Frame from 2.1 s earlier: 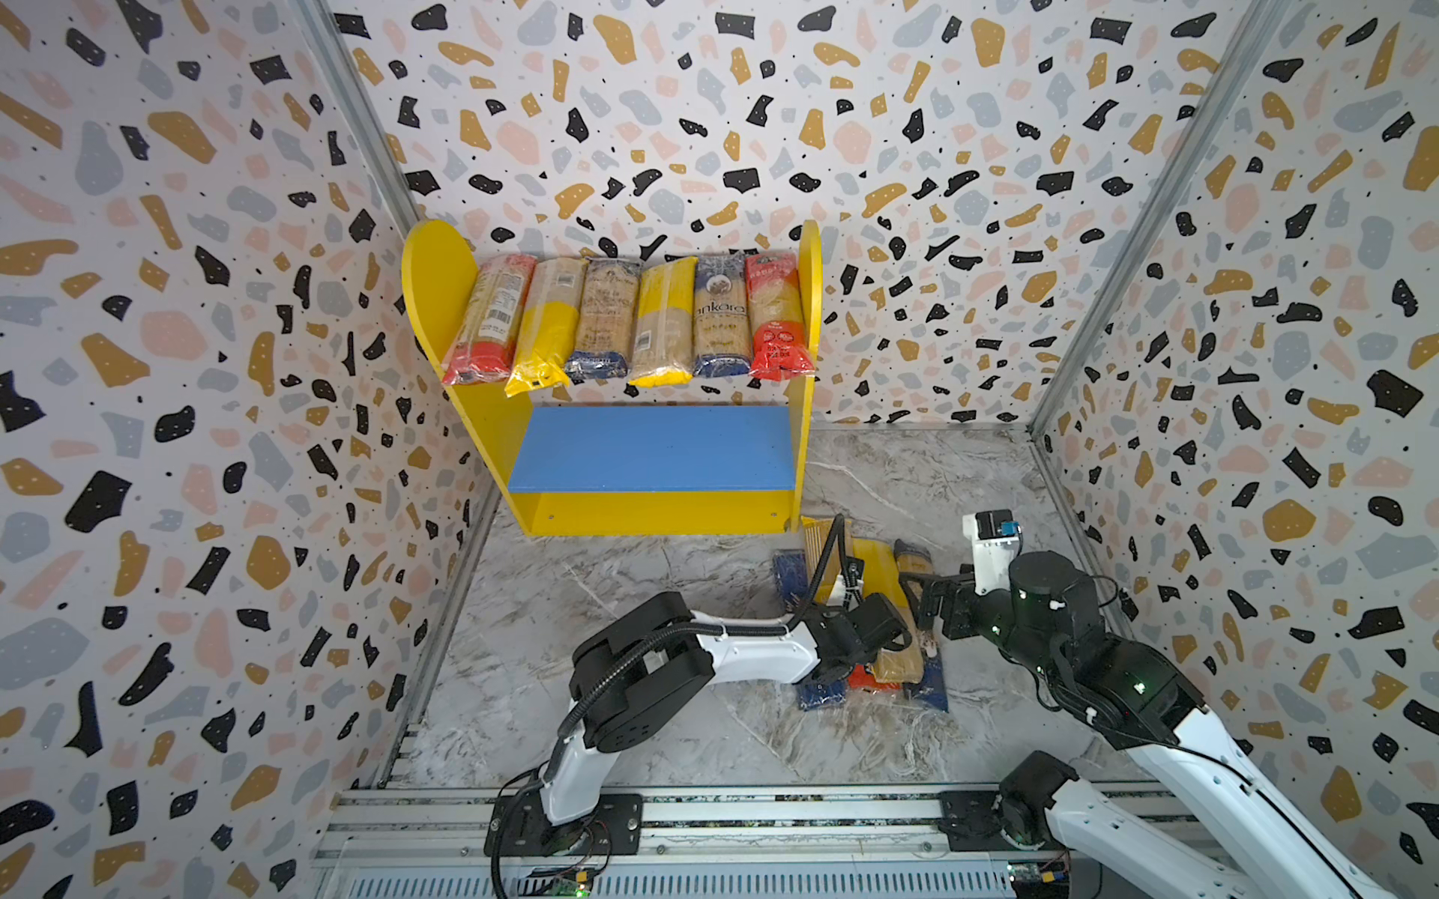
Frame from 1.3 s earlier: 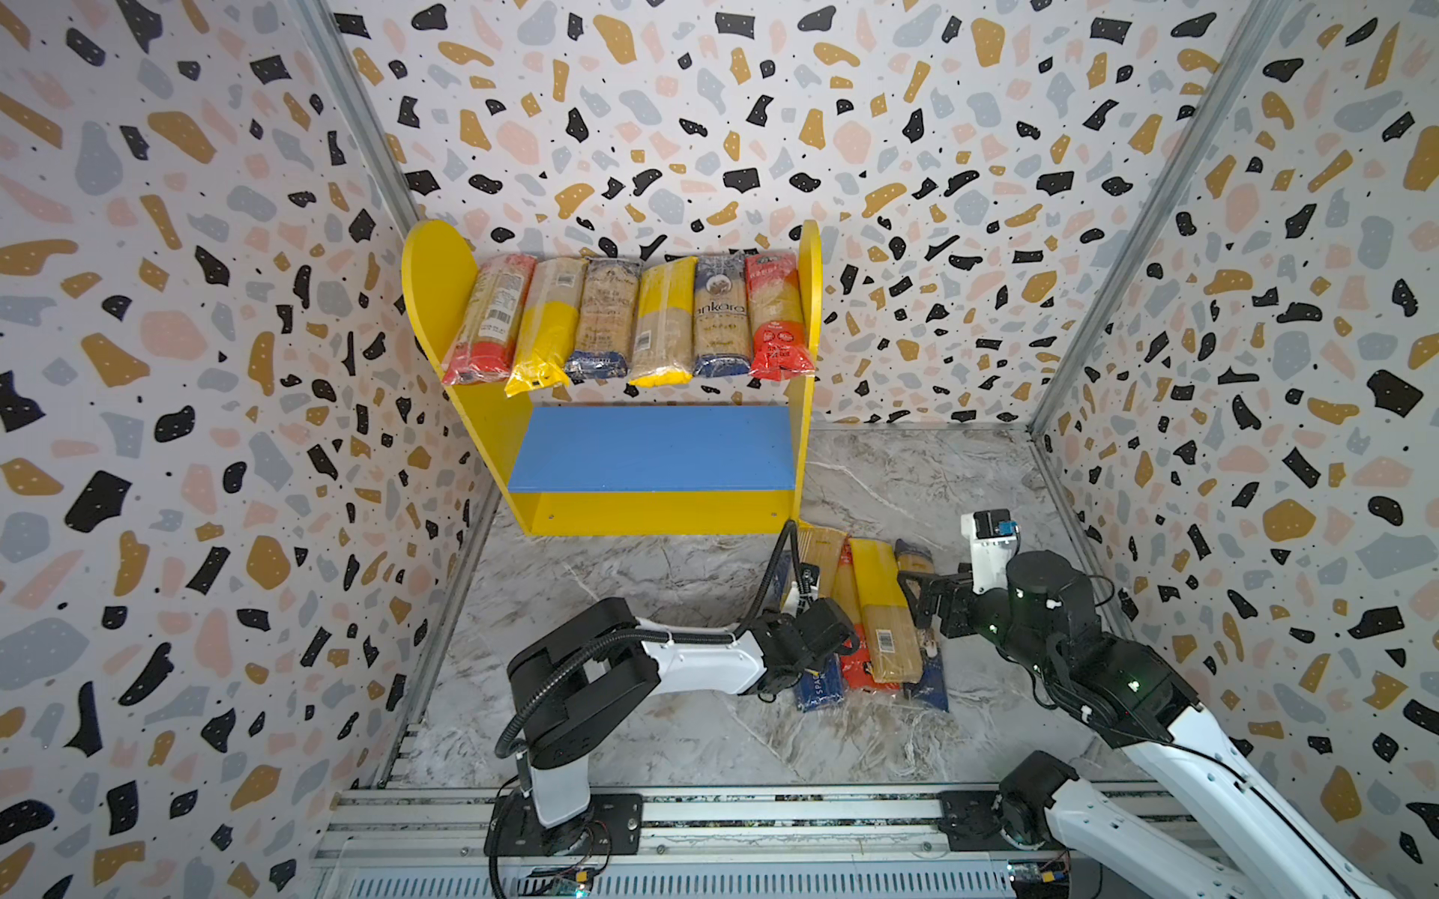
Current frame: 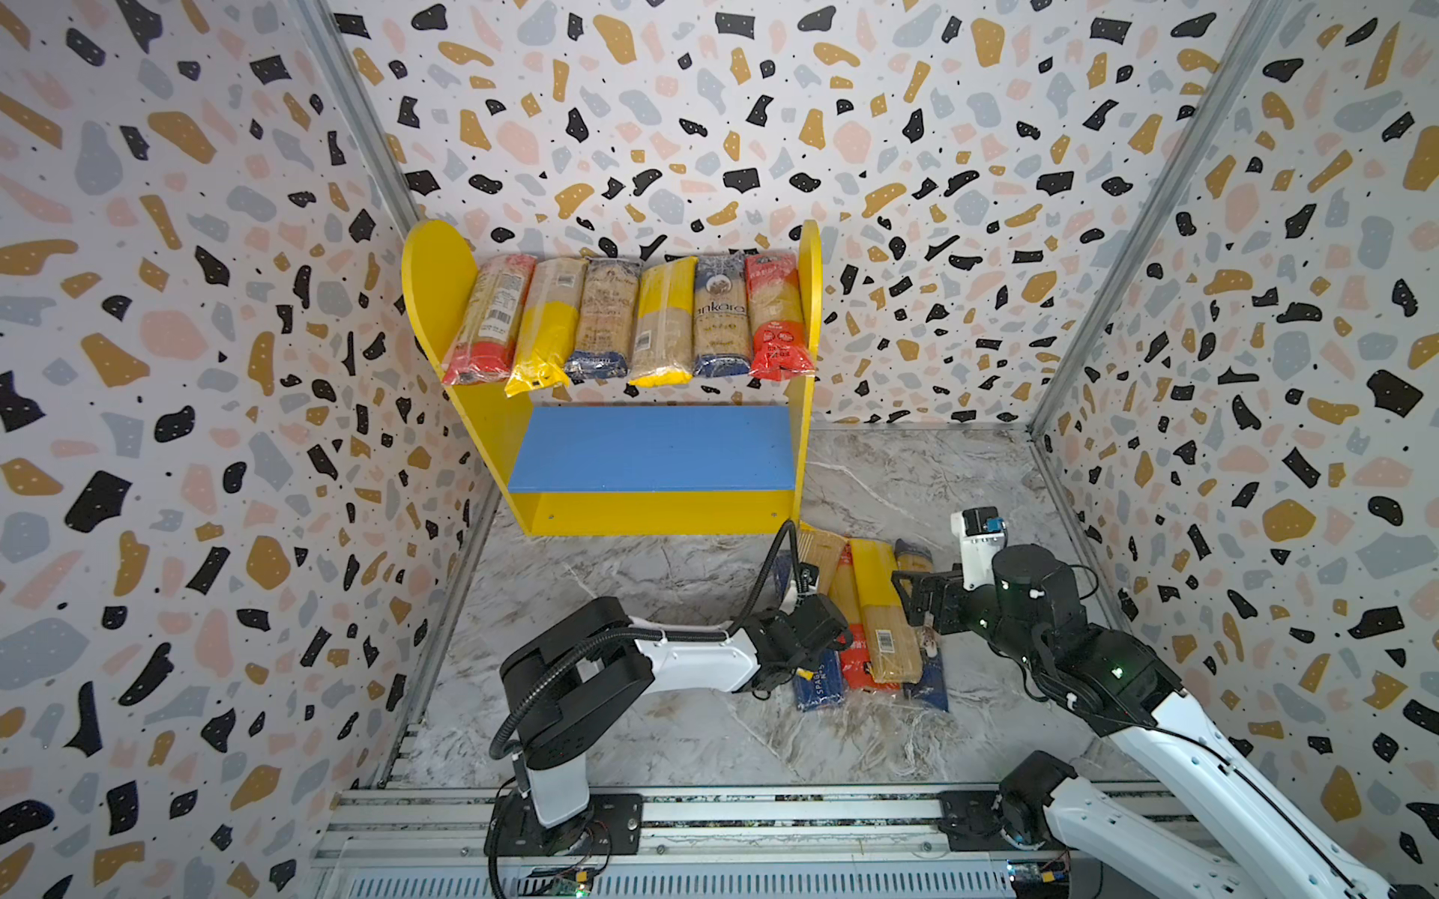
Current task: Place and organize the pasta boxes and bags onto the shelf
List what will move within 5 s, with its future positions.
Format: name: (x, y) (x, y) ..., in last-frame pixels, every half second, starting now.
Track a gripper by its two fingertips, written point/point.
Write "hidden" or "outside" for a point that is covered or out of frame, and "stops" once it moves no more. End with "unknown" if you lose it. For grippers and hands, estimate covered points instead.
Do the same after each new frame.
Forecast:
yellow and clear spaghetti bag: (818, 602) (794, 616) (778, 611) (757, 590) (711, 534) (733, 469) (760, 440) (770, 432) stops
robot's left gripper: (785, 622)/(813, 632) (766, 632)/(791, 642) (754, 632)/(777, 642) (734, 614)/(758, 623) (686, 567)/(711, 570) (720, 486)/(744, 486) (750, 465)/(771, 465) (762, 454)/(783, 453) (751, 445)/(797, 442) (741, 472)/(787, 469) (765, 559)/(815, 566)
robot's right gripper: (894, 573)/(951, 568) (890, 567)/(946, 562) (883, 562)/(939, 557) (879, 561)/(935, 555) (879, 559)/(935, 552) (882, 558)/(938, 550) (856, 555)/(906, 539) (847, 542)/(897, 525) (851, 540)/(902, 524) (859, 540)/(911, 524) (872, 545)/(926, 529)

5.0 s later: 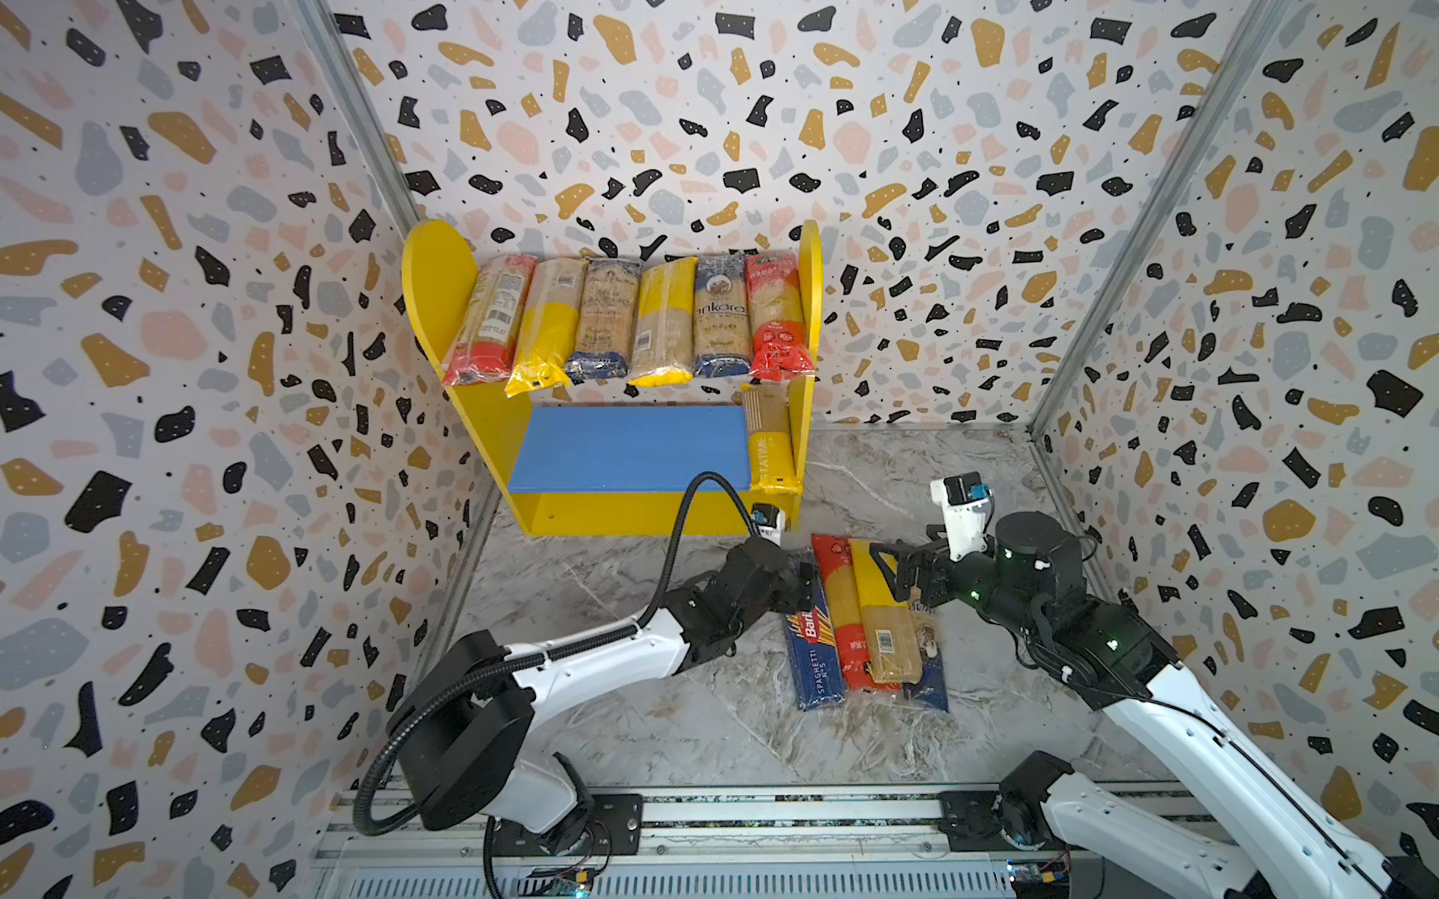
blue Barilla spaghetti pack: (807, 627) (807, 627) (807, 627) (808, 627) (808, 627) (809, 627) (801, 624) (786, 620) stops
robot's left gripper: (765, 559)/(815, 566) (777, 635)/(830, 649) (786, 656)/(838, 673) (780, 655)/(833, 670) (748, 657)/(801, 669) (784, 681)/(838, 697) (797, 685)/(848, 702) (737, 681)/(791, 695) (743, 646)/(801, 663) (766, 653)/(812, 668) (770, 650)/(786, 654)
robot's right gripper: (872, 545)/(926, 529) (896, 565)/(949, 550) (908, 578)/(960, 563) (896, 578)/(948, 564) (885, 573)/(936, 560) (890, 574)/(941, 560) (894, 576)/(945, 561) (893, 580)/(944, 565) (893, 580)/(944, 565) (889, 579)/(941, 565) (880, 577)/(932, 563)

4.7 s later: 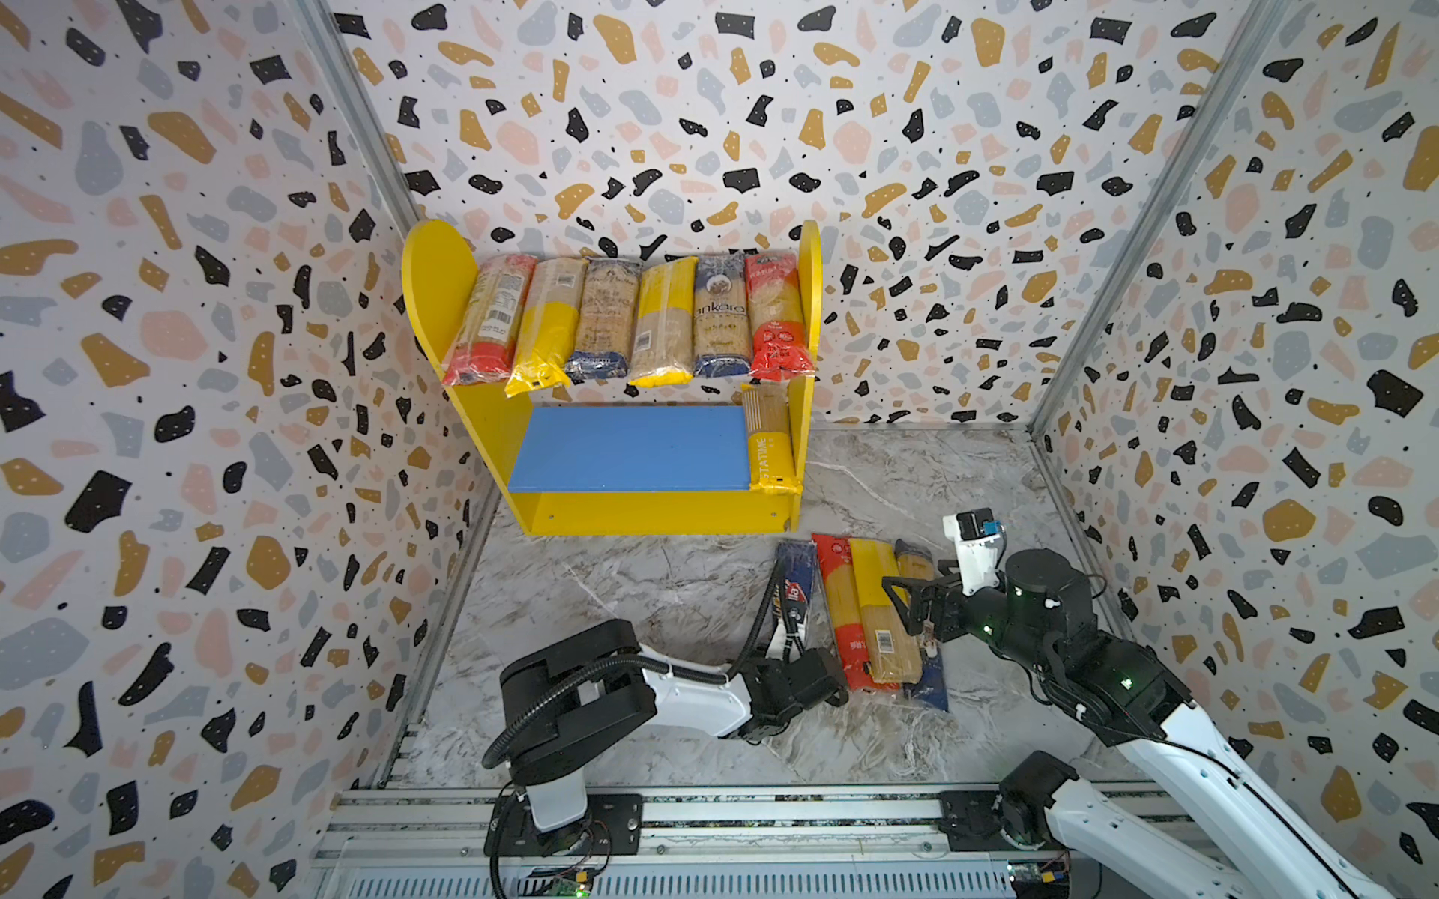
blue Barilla spaghetti pack: (791, 618) (766, 620) (719, 619) (681, 570) (671, 509) (696, 460) (709, 437) stops
robot's left gripper: (776, 652)/(802, 659) (757, 655)/(773, 659) (707, 660)/(725, 664) (666, 626)/(686, 629) (663, 552)/(682, 553) (691, 505)/(708, 506) (706, 471)/(722, 471) (696, 454)/(741, 453) (682, 470)/(730, 466) (723, 533)/(772, 536) (819, 616)/(870, 629)
robot's right gripper: (885, 579)/(937, 565) (875, 575)/(926, 561) (841, 575)/(889, 557) (806, 563)/(853, 542) (805, 559)/(852, 537) (814, 554)/(863, 531) (834, 539)/(886, 521) (840, 535)/(892, 518) (842, 545)/(893, 528) (859, 561)/(911, 545) (907, 572)/(966, 564)

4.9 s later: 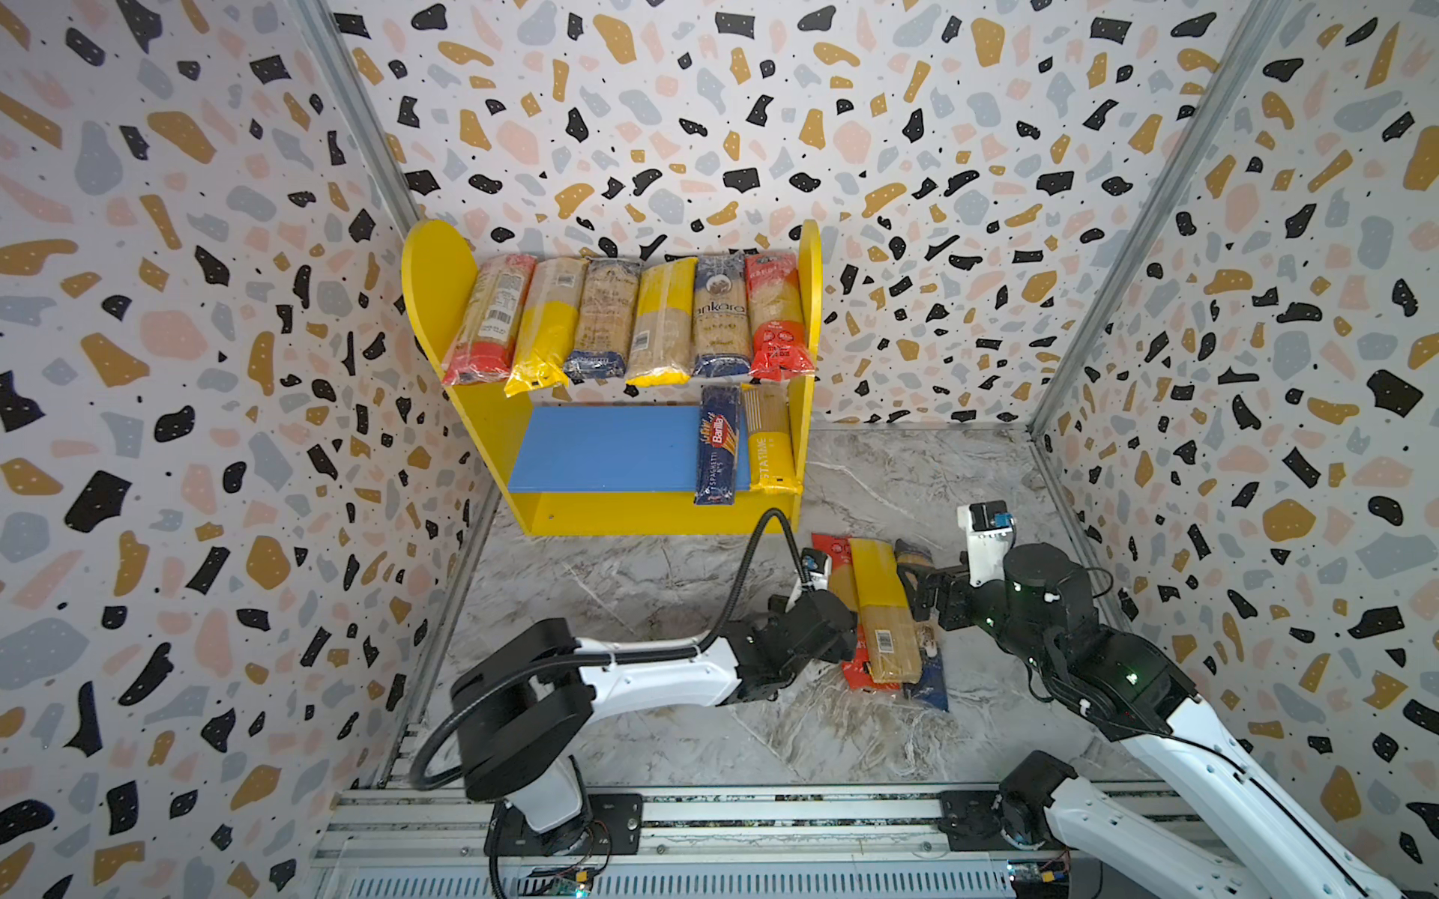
yellow-topped spaghetti bag: (884, 611) (884, 611) (880, 610) (869, 608) (839, 605) (843, 605) (845, 605) (844, 606) (840, 614) (841, 610) (844, 603)
red spaghetti bag: (848, 611) (848, 611) (843, 609) (832, 604) (807, 591) (809, 591) (809, 591) (809, 591) (808, 589) (808, 583) (809, 576)
robot's left gripper: (803, 604)/(854, 616) (862, 632)/(913, 649) (874, 642)/(923, 665) (840, 647)/(872, 662) (799, 636)/(847, 662) (821, 623)/(871, 651) (822, 629)/(870, 654) (823, 631)/(872, 654) (815, 632)/(866, 654) (805, 636)/(856, 659) (824, 627)/(851, 639)
robot's right gripper: (899, 566)/(958, 557) (924, 580)/(984, 573) (925, 584)/(984, 577) (926, 585)/(985, 577) (918, 584)/(977, 577) (911, 582)/(970, 575) (908, 580)/(967, 573) (901, 579)/(959, 572) (891, 575)/(949, 567) stops

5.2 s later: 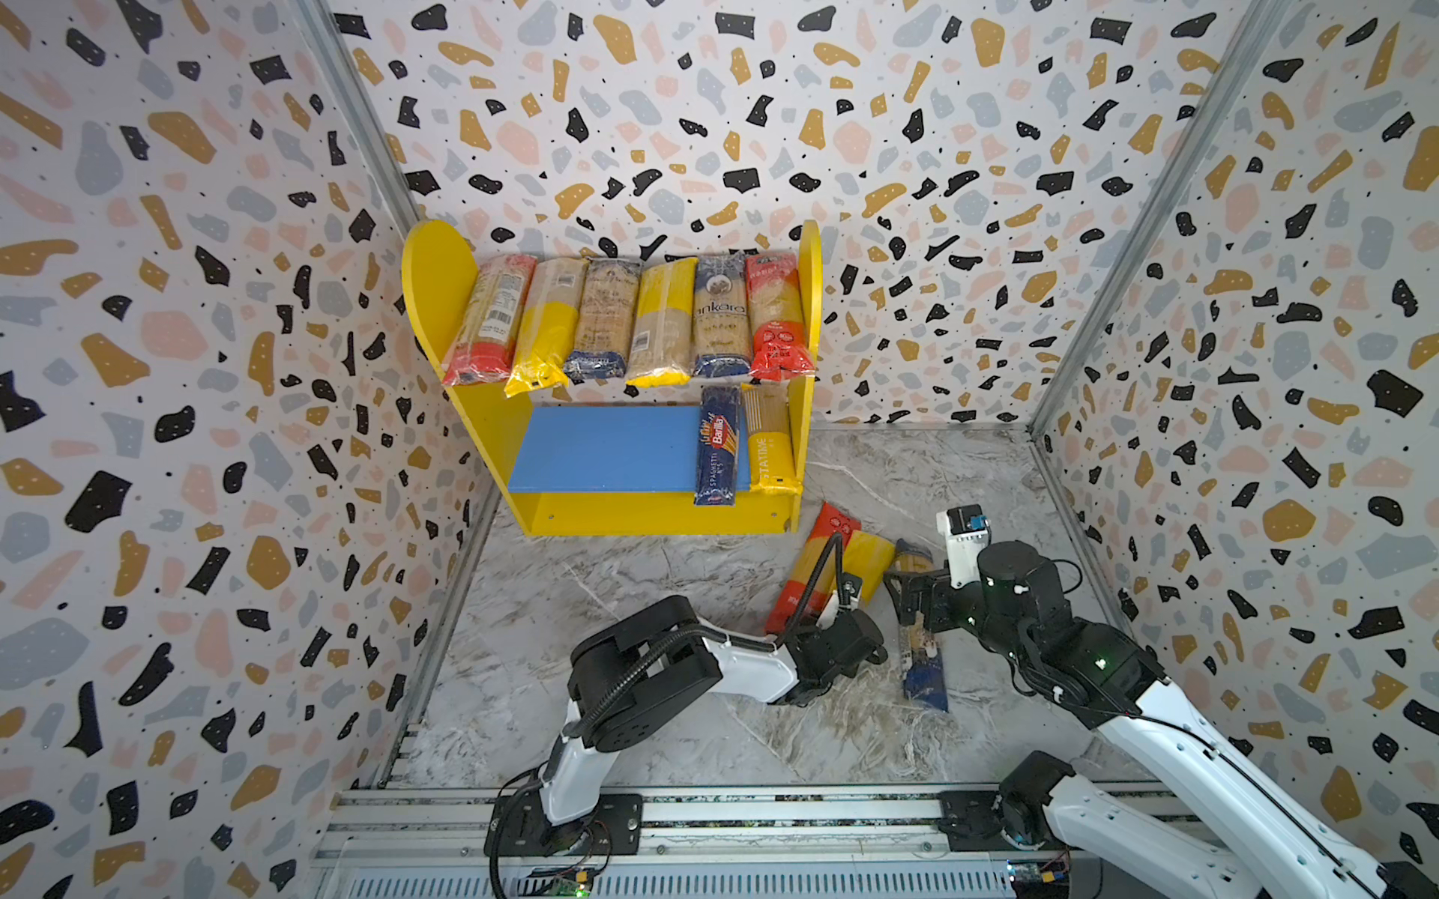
yellow-topped spaghetti bag: (845, 600) (841, 608) (836, 615) (832, 623) (816, 621) (782, 602) (743, 593) (714, 580) (682, 549) (645, 506) (643, 467)
robot's left gripper: (831, 627)/(852, 636) (829, 632)/(850, 642) (824, 637)/(843, 646) (821, 640)/(839, 650) (798, 639)/(816, 648) (759, 624)/(778, 632) (721, 619)/(741, 627) (688, 618)/(709, 625) (658, 593)/(681, 598) (633, 548)/(657, 549) (633, 507)/(655, 506)
robot's right gripper: (886, 573)/(943, 565) (889, 570)/(946, 561) (889, 566)/(947, 558) (884, 558)/(941, 549) (883, 556)/(939, 547) (874, 554)/(930, 544) (859, 537)/(913, 525) (846, 523)/(899, 509) (847, 516)/(900, 501) (846, 517)/(899, 500) (858, 509)/(911, 495)

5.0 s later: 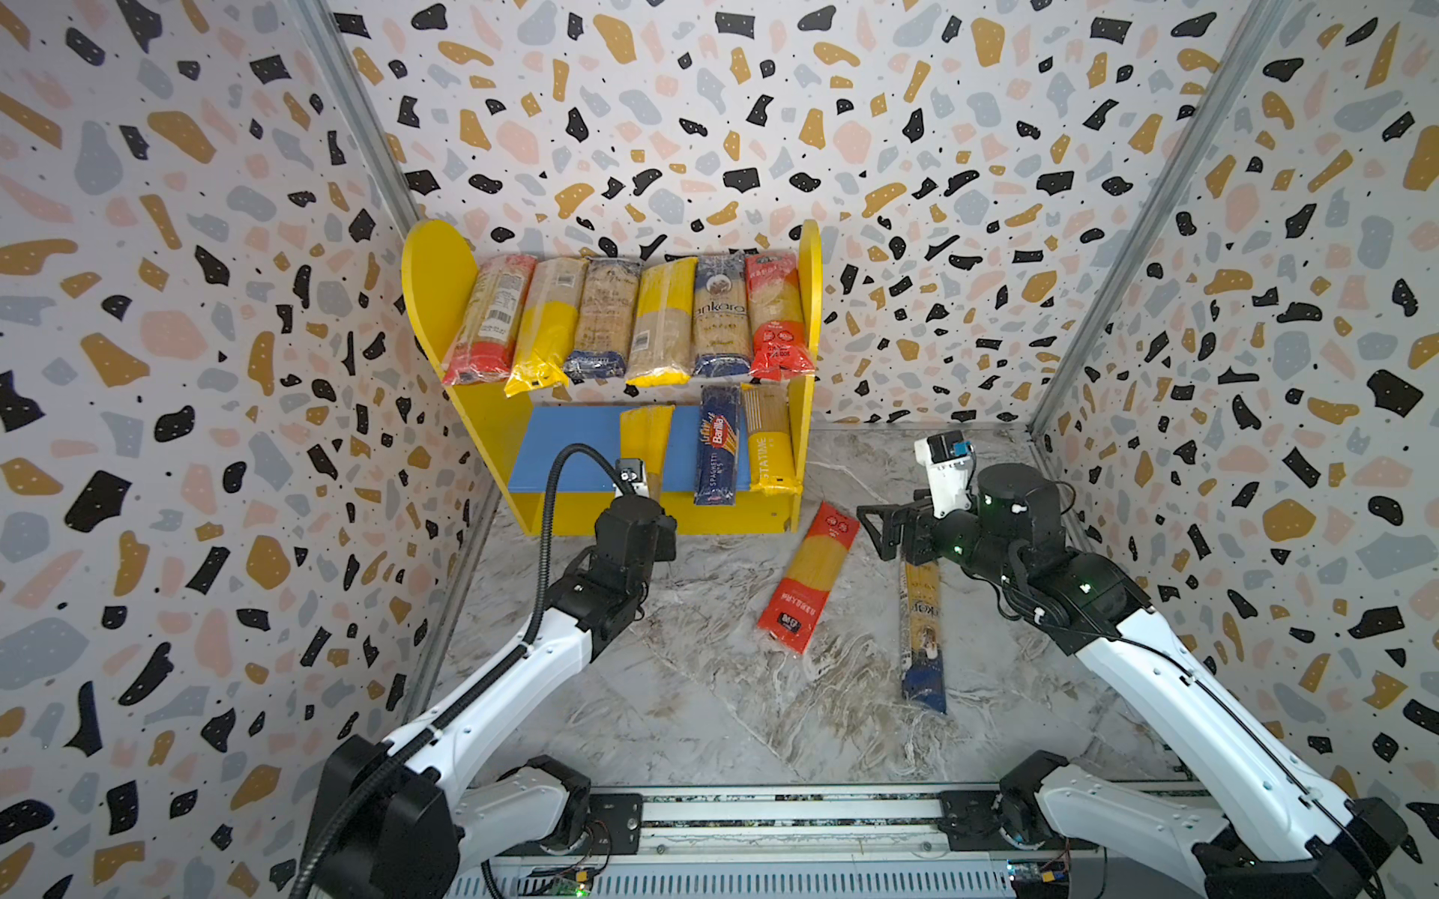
yellow-topped spaghetti bag: (643, 467) (663, 447) stops
robot's left gripper: (633, 507)/(655, 506) (655, 480)/(675, 479) (653, 475)/(672, 474) (647, 454)/(686, 453) (630, 454)/(679, 450) (638, 500)/(688, 498) (710, 567)/(764, 578) (752, 598)/(807, 616) (778, 600)/(831, 621) (775, 598)/(826, 617) (787, 592)/(816, 601)
robot's right gripper: (858, 509)/(911, 495) (841, 517)/(890, 502) (840, 512)/(890, 497) (841, 512)/(890, 497) (841, 512)/(890, 498) (844, 533)/(893, 517) (851, 561)/(901, 544) (877, 578)/(928, 562) stops

